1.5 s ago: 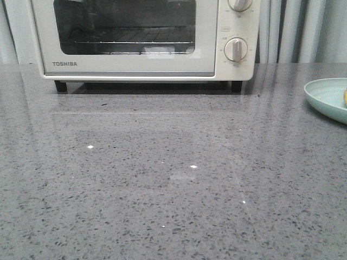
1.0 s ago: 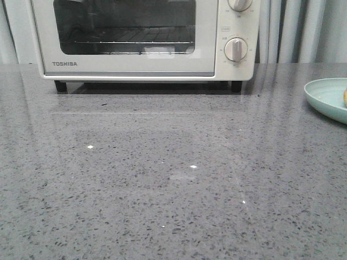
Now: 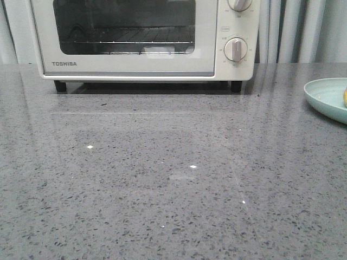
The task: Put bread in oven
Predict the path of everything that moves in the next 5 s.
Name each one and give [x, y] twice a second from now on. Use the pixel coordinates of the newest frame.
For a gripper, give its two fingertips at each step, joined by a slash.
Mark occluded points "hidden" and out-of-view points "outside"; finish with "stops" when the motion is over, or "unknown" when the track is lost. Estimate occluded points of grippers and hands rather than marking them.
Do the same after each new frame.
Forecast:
toaster oven glass door: [126, 31] [126, 31] [126, 31] [126, 31] [126, 31] [126, 31] [126, 31] [126, 31] [124, 32] [122, 33] [119, 59]

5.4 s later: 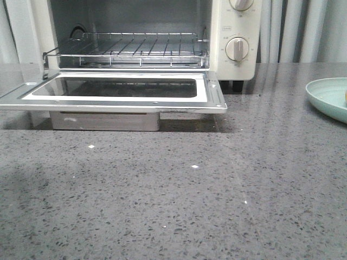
golden croissant bread: [345, 97] [345, 97] [345, 97] [345, 97] [345, 97] [343, 70] [338, 22] [298, 4] [191, 13] [153, 14] [139, 25]

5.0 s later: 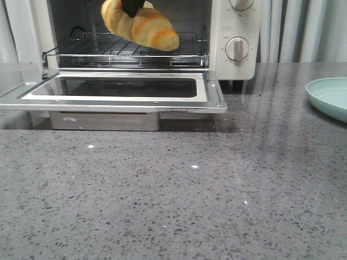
golden croissant bread: [139, 25] [139, 32] [143, 35] stops
black robot gripper: [132, 17]/[144, 9] [133, 28]/[143, 18] [121, 36]/[144, 14] [108, 14]/[133, 0] outside outside outside outside outside outside outside

